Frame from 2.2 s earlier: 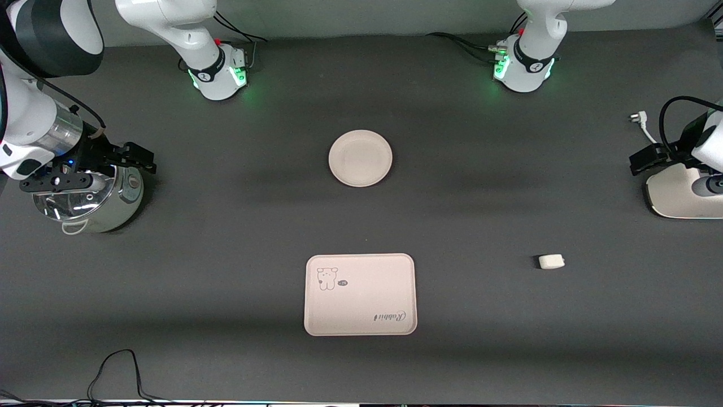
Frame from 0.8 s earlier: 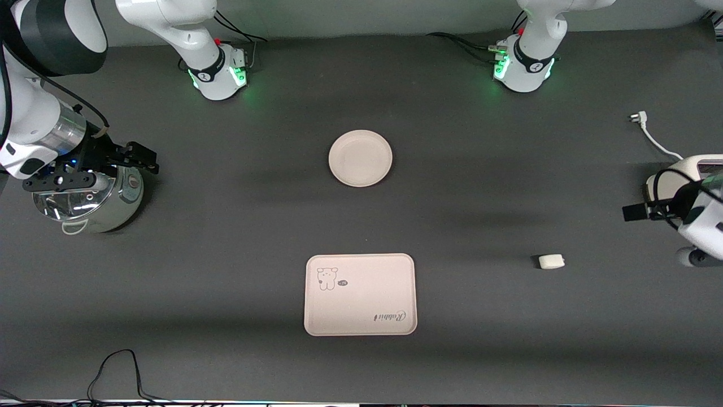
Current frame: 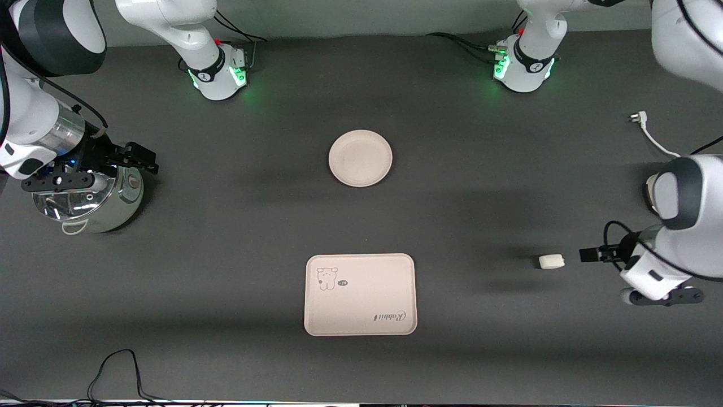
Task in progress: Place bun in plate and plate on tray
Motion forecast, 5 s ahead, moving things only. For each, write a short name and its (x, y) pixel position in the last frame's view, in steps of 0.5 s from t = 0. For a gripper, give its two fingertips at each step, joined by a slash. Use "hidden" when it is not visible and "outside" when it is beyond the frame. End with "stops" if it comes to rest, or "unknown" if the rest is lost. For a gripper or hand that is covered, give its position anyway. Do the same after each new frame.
small white bun: (551, 261) (551, 261) (551, 261) (551, 261) (553, 260) (554, 248) (535, 219) hidden hidden hidden hidden
robot's left gripper: (584, 256)/(623, 254) (553, 272)/(586, 269) (536, 265)/(566, 264) (539, 263)/(564, 263) (548, 265)/(555, 265) (549, 249)/(558, 248) (517, 213)/(528, 211) (435, 173)/(446, 171) (385, 161)/(393, 159) (369, 162)/(375, 161) (363, 158)/(369, 156)

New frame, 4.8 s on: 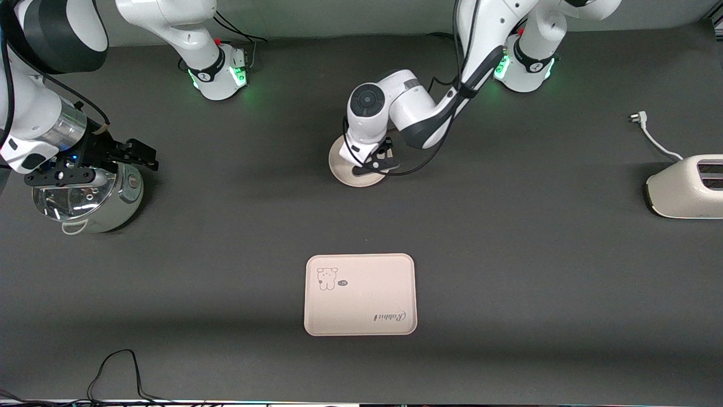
robot's left gripper: (366, 158)/(371, 157) (357, 160)/(374, 155) (351, 160)/(379, 152) (351, 160)/(378, 152) (350, 160)/(377, 151) (350, 159)/(377, 150) (364, 167)/(394, 156) (482, 229)/(519, 218) (580, 207)/(625, 197) (645, 160)/(692, 149) (634, 159)/(680, 151)
robot's right gripper: (119, 169)/(156, 167) (117, 170)/(153, 168) (117, 171)/(153, 168) (117, 171)/(153, 168) (117, 171)/(153, 168) (117, 171)/(153, 168) (117, 171)/(153, 168) (117, 171)/(154, 168) (140, 162)/(175, 162) (230, 149)/(264, 151) (300, 152)/(332, 155)

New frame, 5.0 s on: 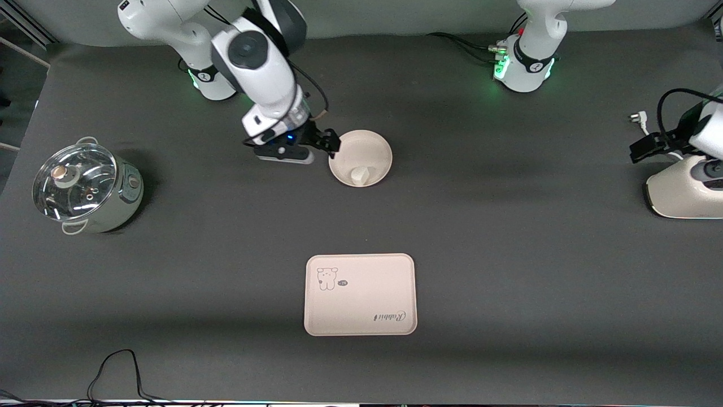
small white bun: (359, 175) (359, 175) (359, 175) (359, 175) (356, 188) (361, 193) (358, 217) (355, 258) (351, 300) (350, 324) (351, 324)
round beige plate: (360, 157) (360, 157) (360, 157) (360, 157) (364, 172) (368, 176) (367, 198) (365, 239) (362, 283) (360, 308) (360, 308)
robot's left gripper: (633, 159)/(679, 151) (613, 161)/(658, 153) (609, 164)/(653, 157) (608, 167)/(652, 159) stops
robot's right gripper: (300, 152)/(333, 155) (319, 167)/(350, 169) (316, 173)/(345, 174) (319, 173)/(339, 172) (331, 172)/(333, 172) (336, 170)/(338, 170) (331, 192)/(333, 192) (317, 263)/(319, 263) (323, 300)/(324, 300) (313, 299)/(336, 298) (255, 271)/(291, 269)

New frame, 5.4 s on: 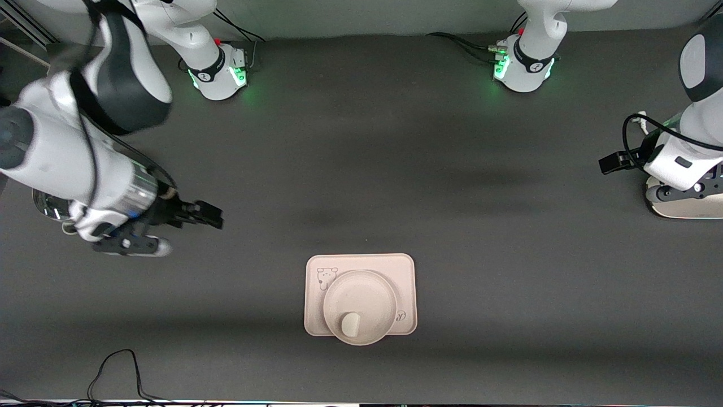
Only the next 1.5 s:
robot's left gripper: (606, 170)/(650, 162) (607, 170)/(651, 162) (628, 157)/(675, 147) (628, 149)/(676, 139)
robot's right gripper: (186, 225)/(223, 225) (125, 183)/(161, 185) (130, 168)/(168, 168) (130, 169)/(168, 170)

